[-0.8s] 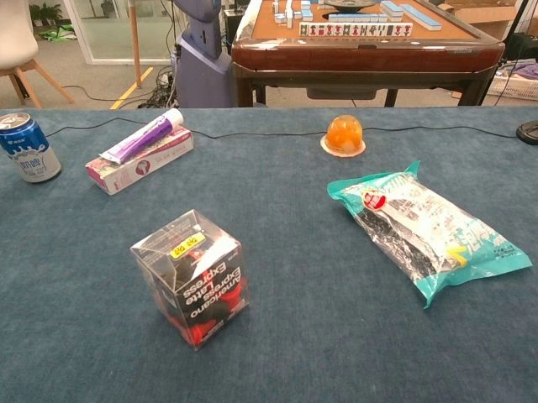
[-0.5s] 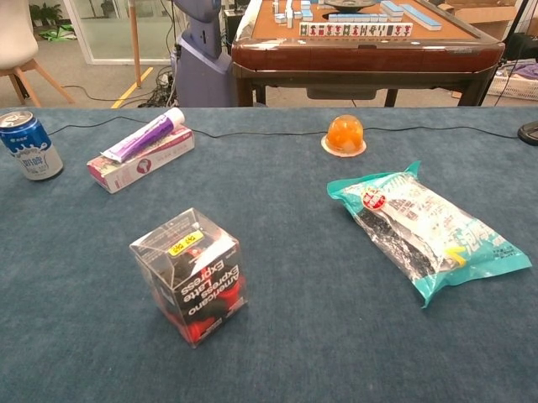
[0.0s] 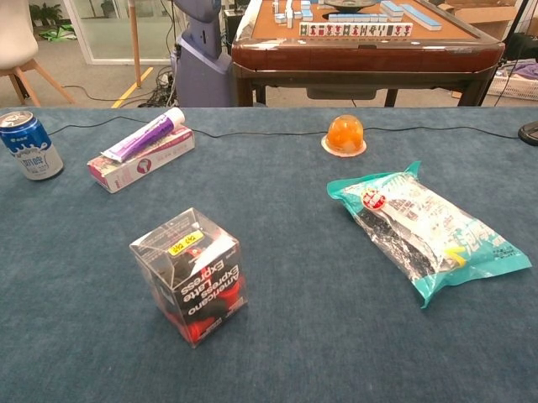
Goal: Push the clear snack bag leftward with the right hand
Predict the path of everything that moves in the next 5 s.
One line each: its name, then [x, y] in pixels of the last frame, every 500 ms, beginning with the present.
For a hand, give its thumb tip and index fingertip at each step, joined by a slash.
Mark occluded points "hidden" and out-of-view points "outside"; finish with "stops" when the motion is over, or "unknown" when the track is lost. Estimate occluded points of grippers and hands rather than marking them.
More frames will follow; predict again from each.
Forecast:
clear snack bag with teal edges: [424, 228] [424, 228] [424, 228] [424, 229] [423, 230] [419, 227] [401, 218] [372, 207] [336, 199] [305, 194] [288, 192]
right hand: outside outside [536, 204]/[497, 115] [513, 238]/[447, 155] [480, 251]/[413, 175] [476, 241]/[412, 166] [457, 226]/[399, 153] [424, 206]/[372, 136] [383, 194]/[336, 128] [350, 186]/[305, 120] [335, 180]/[291, 111]

